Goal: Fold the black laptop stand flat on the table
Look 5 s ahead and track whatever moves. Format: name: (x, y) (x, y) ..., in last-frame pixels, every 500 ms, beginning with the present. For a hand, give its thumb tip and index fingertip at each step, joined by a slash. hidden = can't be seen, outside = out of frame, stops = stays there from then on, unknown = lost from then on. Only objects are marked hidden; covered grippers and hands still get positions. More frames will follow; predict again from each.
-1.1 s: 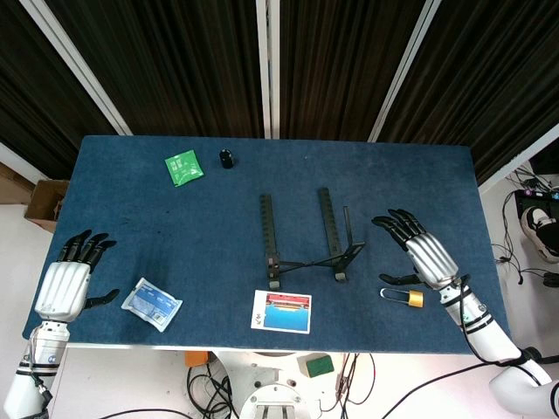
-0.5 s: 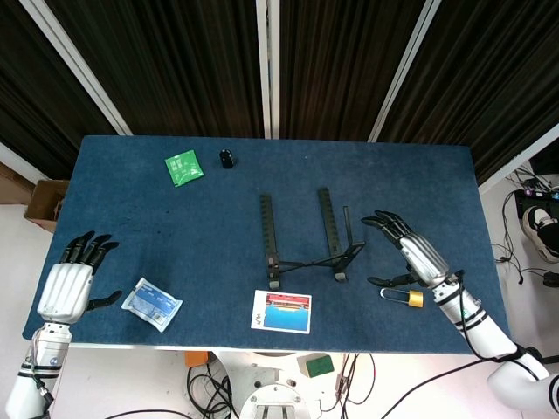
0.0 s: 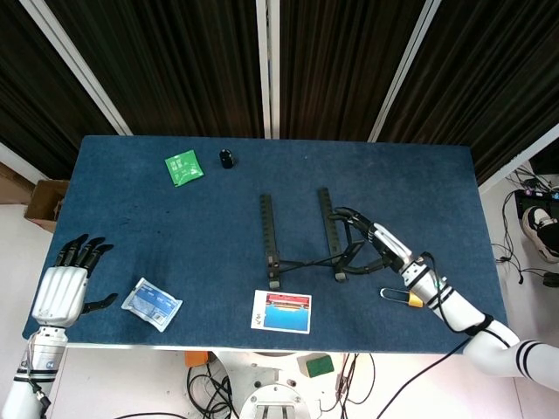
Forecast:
left robot hand: (117, 295)/(114, 246) (121, 294)/(119, 246) (128, 294)/(128, 246) (172, 298)/(179, 245) (233, 311)/(247, 258) (250, 317)/(267, 266) (223, 299)/(234, 246) (197, 283)/(202, 229) (201, 270)/(214, 220) (222, 251)/(243, 204) (242, 237)/(265, 191)
right robot hand: (342, 269)/(328, 216) (338, 271)/(323, 231) (338, 279)/(321, 247) (344, 290)/(326, 247) (353, 283)/(336, 233) (352, 283)/(336, 234) (332, 260)/(328, 212) (325, 230)/(337, 179) (340, 237)/(342, 191) (352, 255)/(338, 222) (351, 253)/(337, 230)

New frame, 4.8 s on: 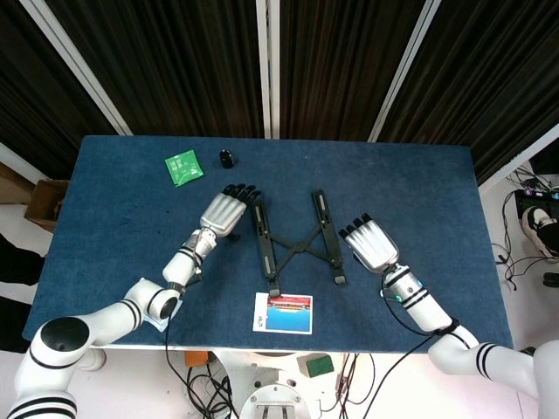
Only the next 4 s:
black laptop stand: (299, 243) (299, 243) (297, 243) (292, 242) (286, 243) (282, 244) (282, 244) (285, 244) (288, 244)
left robot hand: (238, 237)/(261, 192) (248, 236)/(271, 190) (253, 236)/(274, 192) (258, 237)/(278, 195) (255, 236)/(275, 191) (239, 236)/(256, 185) (214, 238)/(225, 183) (205, 237)/(212, 181) (200, 234)/(205, 179)
right robot hand: (354, 256)/(339, 232) (346, 250)/(335, 228) (335, 249)/(323, 227) (321, 250)/(310, 231) (307, 258)/(295, 237) (292, 265)/(274, 246) (278, 269)/(255, 254) (275, 268)/(258, 253) (275, 266)/(265, 253)

